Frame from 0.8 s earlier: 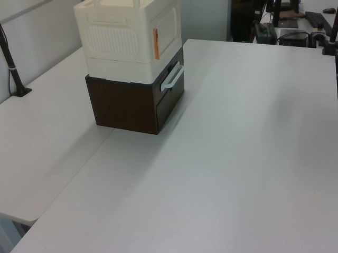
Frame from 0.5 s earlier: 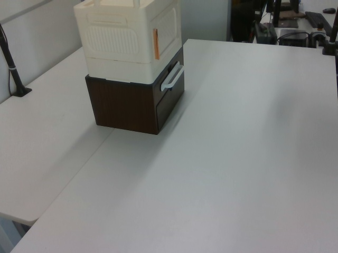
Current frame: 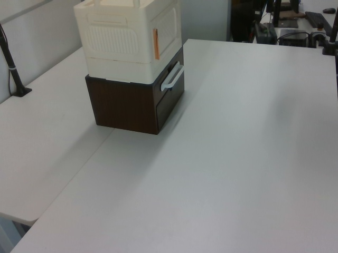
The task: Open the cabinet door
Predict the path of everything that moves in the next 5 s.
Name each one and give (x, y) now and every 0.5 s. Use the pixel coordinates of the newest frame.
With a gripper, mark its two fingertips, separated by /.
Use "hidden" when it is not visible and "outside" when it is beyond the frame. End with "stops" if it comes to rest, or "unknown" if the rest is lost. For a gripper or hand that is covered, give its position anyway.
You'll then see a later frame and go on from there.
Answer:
gripper: (269, 11)/(259, 19) (269, 11)/(259, 19) (269, 11)/(259, 19) (269, 11)/(259, 19) (270, 14)/(260, 22) (271, 14)/(261, 22) (271, 15)/(261, 23) (267, 19)/(258, 27) (241, 24)/(233, 33) (206, 29)/(198, 35) (187, 28)/(177, 34)

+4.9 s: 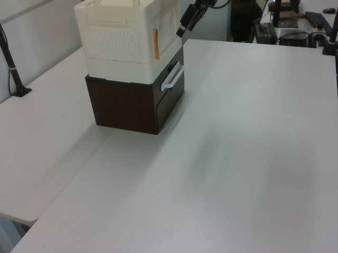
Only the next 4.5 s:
cream cabinet door with orange handle: (166, 33) (166, 33) (166, 33) (166, 33) (165, 33) (165, 33) (179, 33) (197, 29) (202, 28) (204, 27)
gripper: (188, 28)/(179, 34) (173, 30)/(163, 37) (163, 34)/(155, 40) (158, 38)/(152, 43) (155, 40)/(153, 42) (155, 40)/(153, 42) (181, 40)/(179, 42) (228, 36)/(222, 43) (250, 28)/(240, 38) (264, 17)/(255, 27)

